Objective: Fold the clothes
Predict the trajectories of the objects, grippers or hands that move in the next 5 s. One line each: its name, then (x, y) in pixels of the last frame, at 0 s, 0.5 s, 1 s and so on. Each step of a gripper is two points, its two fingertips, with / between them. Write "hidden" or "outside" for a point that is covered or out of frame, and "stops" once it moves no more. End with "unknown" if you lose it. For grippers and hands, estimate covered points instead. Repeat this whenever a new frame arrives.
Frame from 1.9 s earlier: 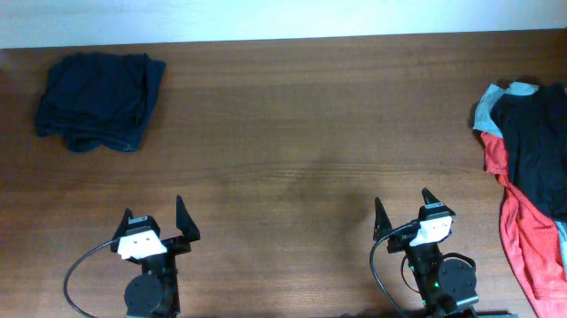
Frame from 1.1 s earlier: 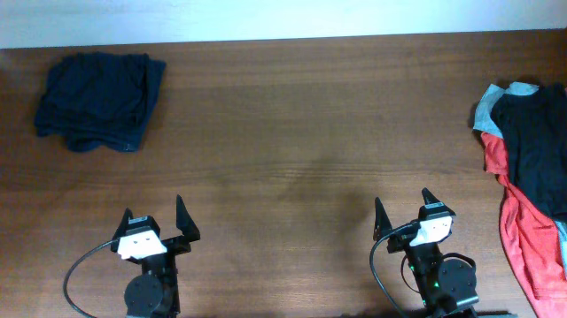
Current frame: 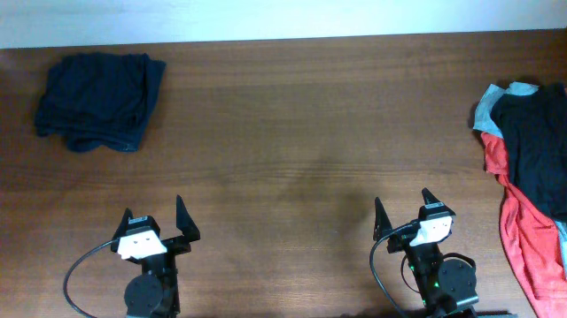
robot's right gripper: (379, 199)/(424, 190) (379, 199)/(424, 190) (379, 199)/(424, 190) (379, 199)/(424, 190) (379, 199)/(424, 190) (379, 199)/(424, 190) (379, 199)/(424, 190) (376, 201)/(420, 191) (402, 192)/(454, 182) (410, 137)/(469, 128) (450, 125)/(516, 124)

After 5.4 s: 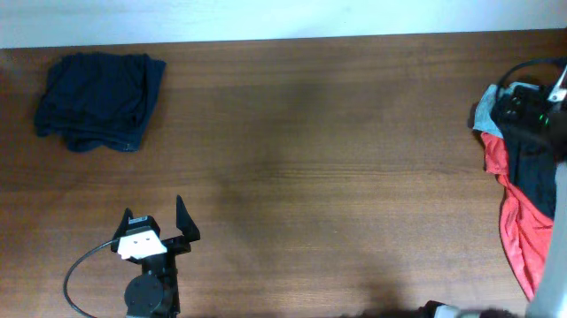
black T-shirt with white logo: (538, 146) (538, 146) (538, 146) (538, 146) (538, 146) (538, 144) (541, 139) (538, 130) (462, 138) (386, 145) (339, 150)
robot's left gripper: (129, 210)/(176, 198) (129, 210)/(176, 198) (129, 210)/(176, 198) (129, 210)/(176, 198) (129, 210)/(176, 198) (129, 210)/(176, 198) (129, 210)/(176, 198) (129, 210)/(176, 198) (129, 210)/(176, 198) (129, 210)/(176, 198) (119, 202)/(169, 190)
robot's right gripper: (521, 108)/outside (510, 111)/(544, 118) (504, 99)/(526, 102) (495, 104)/(512, 107) (493, 110)/(500, 111) (498, 108)/(498, 108) (562, 59)/(563, 59) outside (409, 25)/(409, 25) (348, 43)/(349, 42) (344, 61)/(344, 61)

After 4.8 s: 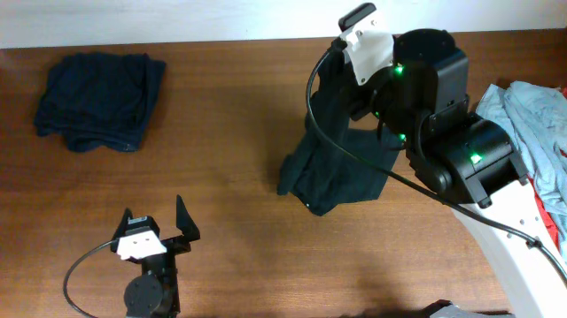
black T-shirt with white logo: (340, 150) (338, 150) (344, 143) (341, 141) (341, 141) (342, 140) (342, 140) (342, 140) (332, 133) (321, 122) (307, 105)
robot's left gripper: (128, 209)/(176, 197) (142, 186)/(196, 190) (180, 93)/(233, 114) (210, 92)/(251, 106) (244, 121)/(267, 133) (269, 134)/(286, 153) (286, 142)/(299, 156) (298, 148)/(302, 153) (282, 108)/(282, 108) (225, 45)/(225, 45) (204, 12)/(204, 12)
robot's right gripper: (344, 53)/(345, 53) (343, 54)/(344, 53) (360, 41)/(361, 41) (358, 35)/(358, 34) (357, 34)/(358, 34) (357, 33)/(358, 33) (357, 33)/(358, 33) (357, 33)/(358, 32) (352, 54)/(352, 54) (381, 103)/(382, 102) (401, 75)/(401, 75)

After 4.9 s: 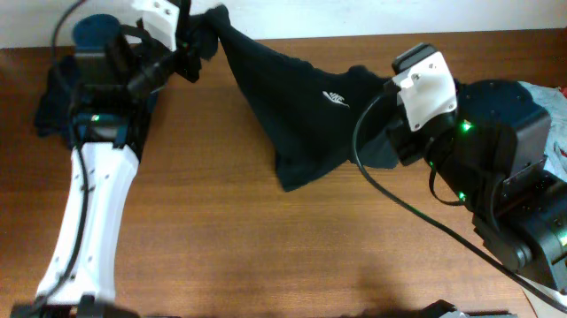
black T-shirt with white logo: (312, 110) (285, 88) (310, 131) (332, 137) (340, 136) (341, 130) (347, 96) (357, 74) (357, 100) (316, 125) (302, 131)
robot's left gripper: (211, 20)/(211, 20) (178, 8)/(178, 8) (170, 44)/(170, 44) (218, 53)/(218, 53) (217, 64)/(217, 64) (223, 47)/(223, 47) outside (261, 4)/(261, 4) (219, 59)/(219, 59) (231, 46)/(231, 46) (247, 32)/(268, 39)
robot's right gripper: (396, 87)/(396, 87) (433, 65)/(434, 65) (484, 97)/(484, 97) (489, 116)/(489, 115) (485, 120)/(485, 120) (486, 119)/(487, 119) (475, 32)/(476, 32) (460, 23)/(461, 22) (520, 106)/(520, 106) (442, 78)/(442, 78) (389, 31)/(412, 27)

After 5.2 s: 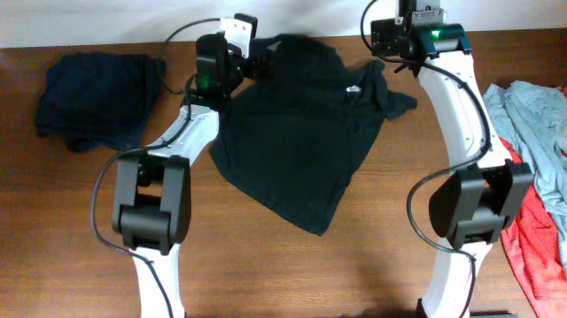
black T-shirt with white logo: (303, 129) (303, 129) (303, 129) (303, 129) (303, 129) (302, 129) (300, 130) (300, 130) (300, 130) (298, 131) (291, 137)
robot's left gripper: (244, 33)/(279, 45) (210, 64)/(248, 69) (189, 98)/(227, 98) (215, 114)/(215, 114) (227, 132)/(227, 132) (223, 134)/(223, 134) (216, 131)/(216, 131) (214, 138)/(214, 138) (214, 143)/(214, 143) (213, 151)/(213, 151) (195, 183)/(195, 183)
robot's right gripper: (384, 36)/(429, 31) (389, 76)/(410, 73) (350, 122)/(350, 122) (337, 139)/(337, 139) (338, 138)/(339, 138) (339, 138)/(339, 138) (339, 139)/(339, 139) (341, 139)/(341, 139) (347, 138)/(347, 138) (352, 138)/(352, 138) (354, 142)/(354, 142)

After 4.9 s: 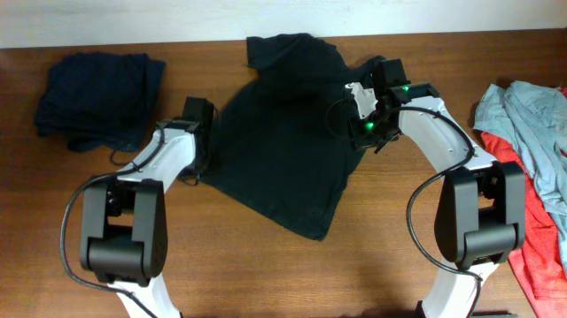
black T-shirt with white logo: (294, 135) (273, 158) (262, 170) stops
robot's left gripper: (198, 178)/(198, 178) (177, 234)/(177, 234) (176, 237)/(176, 237) (199, 121)/(230, 115) (195, 123)/(238, 115) stops
robot's right gripper: (354, 141)/(354, 141) (356, 145)/(356, 145) (356, 137)/(357, 136) (351, 117)/(357, 115) (338, 111)/(349, 105) (333, 115)/(342, 107) (339, 116)/(349, 109) (336, 125)/(347, 119) (330, 127)/(344, 120) (336, 123)/(344, 119) (333, 108)/(341, 104)

